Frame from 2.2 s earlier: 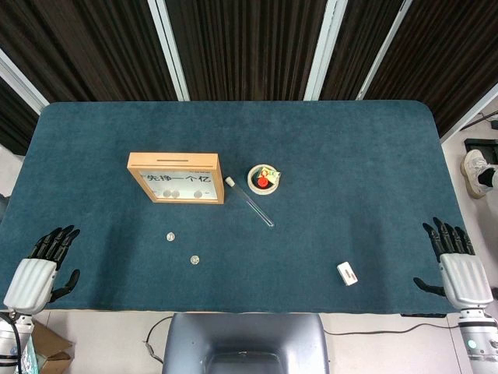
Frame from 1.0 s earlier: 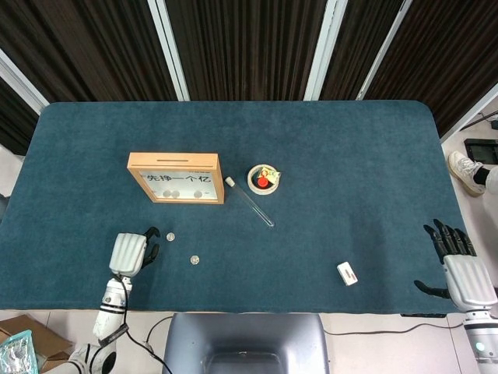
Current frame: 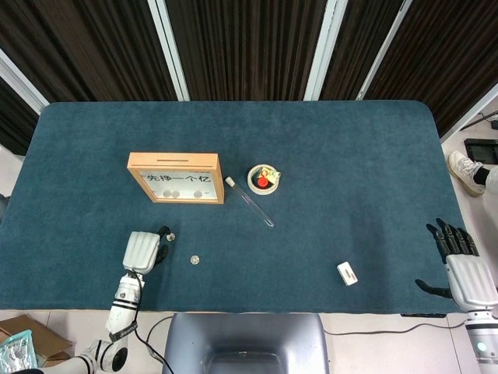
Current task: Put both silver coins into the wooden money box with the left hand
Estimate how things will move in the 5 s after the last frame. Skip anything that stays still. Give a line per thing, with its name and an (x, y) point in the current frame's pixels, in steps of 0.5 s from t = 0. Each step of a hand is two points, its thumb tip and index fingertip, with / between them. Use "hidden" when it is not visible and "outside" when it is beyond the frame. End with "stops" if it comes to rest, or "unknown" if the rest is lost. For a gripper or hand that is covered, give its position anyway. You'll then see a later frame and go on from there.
silver coin: (170, 237) (170, 237) (170, 236) (170, 236) (169, 237) (169, 239) (169, 238) (171, 236) (160, 205) (163, 160) (168, 156)
left robot hand: (166, 245)/(170, 235) (168, 243)/(173, 235) (169, 241)/(173, 235) (169, 240)/(172, 234) (169, 240)/(171, 234) (169, 241)/(170, 235) (170, 241)/(170, 235) (172, 238)/(173, 234) (162, 207)/(163, 203) (166, 162)/(166, 157) (170, 158)/(170, 154)
right robot hand: (416, 280)/(426, 224) (416, 280)/(428, 224) (416, 280)/(428, 224) (417, 280)/(428, 224) (417, 281)/(428, 225) (417, 281)/(427, 225) (417, 281)/(427, 225) (420, 280)/(432, 224) (421, 281)/(433, 224) (424, 280)/(437, 223) (426, 279)/(441, 222)

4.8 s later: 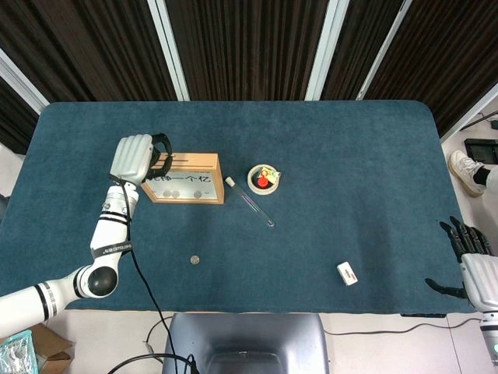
silver coin: (167, 156) (168, 157) (170, 159) hidden (190, 194) stops
left robot hand: (170, 157)/(170, 153) (170, 158)/(170, 154) (173, 161)/(173, 157) (174, 164)/(178, 153) (186, 197)/(193, 176) (181, 252)/(188, 237) (183, 273)/(190, 261) (190, 271)/(195, 260) (192, 269)/(197, 259) stops
right robot hand: (426, 279)/(440, 222) (427, 279)/(443, 222) (429, 278)/(446, 221) (429, 278)/(446, 221) (425, 280)/(439, 223) (418, 287)/(427, 229) (416, 288)/(424, 230) (417, 287)/(425, 230) (418, 287)/(426, 229) (419, 286)/(428, 228) (420, 286)/(430, 228)

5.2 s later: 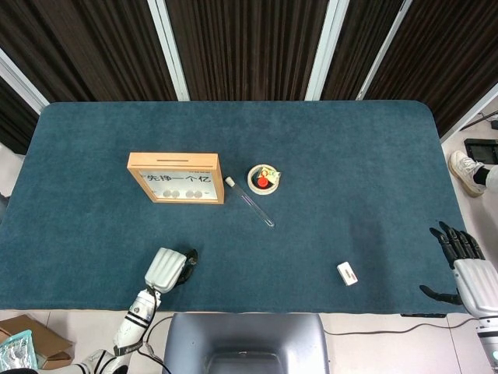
silver coin: (193, 260) (190, 264) (191, 262) (191, 259) (179, 224) (171, 175) (176, 151) (174, 156) (174, 158) (178, 170) (190, 189)
left robot hand: (192, 264)/(195, 259) (191, 266)/(194, 260) (191, 264)/(194, 259) (191, 261)/(194, 257) (180, 226)/(181, 222) (172, 177)/(173, 173) (178, 153)/(178, 149) (176, 158)/(176, 154) (175, 160)/(175, 156) (175, 161)/(178, 152) (169, 175)/(175, 153)

